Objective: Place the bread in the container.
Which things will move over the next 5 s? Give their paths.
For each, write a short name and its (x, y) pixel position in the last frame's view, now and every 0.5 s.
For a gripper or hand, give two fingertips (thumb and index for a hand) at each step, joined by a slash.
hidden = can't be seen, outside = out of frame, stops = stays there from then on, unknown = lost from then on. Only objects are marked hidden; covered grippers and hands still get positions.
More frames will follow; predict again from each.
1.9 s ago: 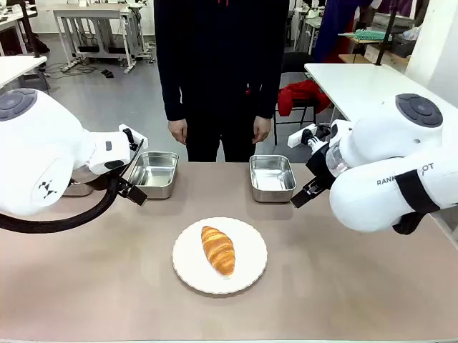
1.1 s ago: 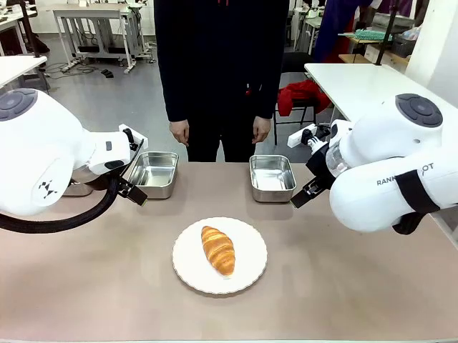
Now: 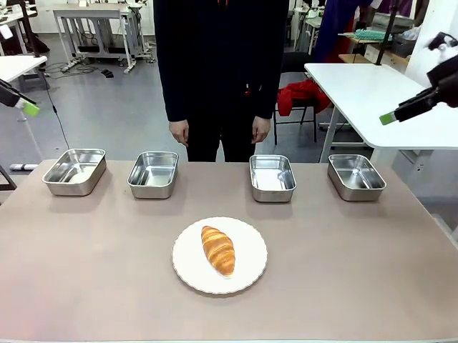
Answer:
robot's left gripper: (41, 115)/(39, 108) (38, 114)/(37, 106) (15, 98)/(16, 90) outside outside outside stops
robot's right gripper: (400, 110)/(382, 121) (401, 113)/(383, 124) (428, 97)/(410, 107) (444, 85)/(428, 93) (438, 83)/(421, 91) (436, 89)/(420, 97) stops

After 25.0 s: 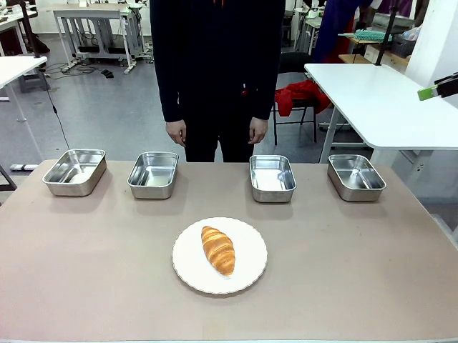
hand on the left: (184, 141)/(185, 146) (184, 141)/(185, 146) (184, 141)/(185, 146) (184, 141)/(185, 147) (185, 141)/(185, 147) (185, 141)/(185, 147) (185, 141)/(186, 147) (185, 141)/(186, 146) (177, 142)/(177, 150) (152, 141)/(145, 151) (116, 140)/(99, 150)

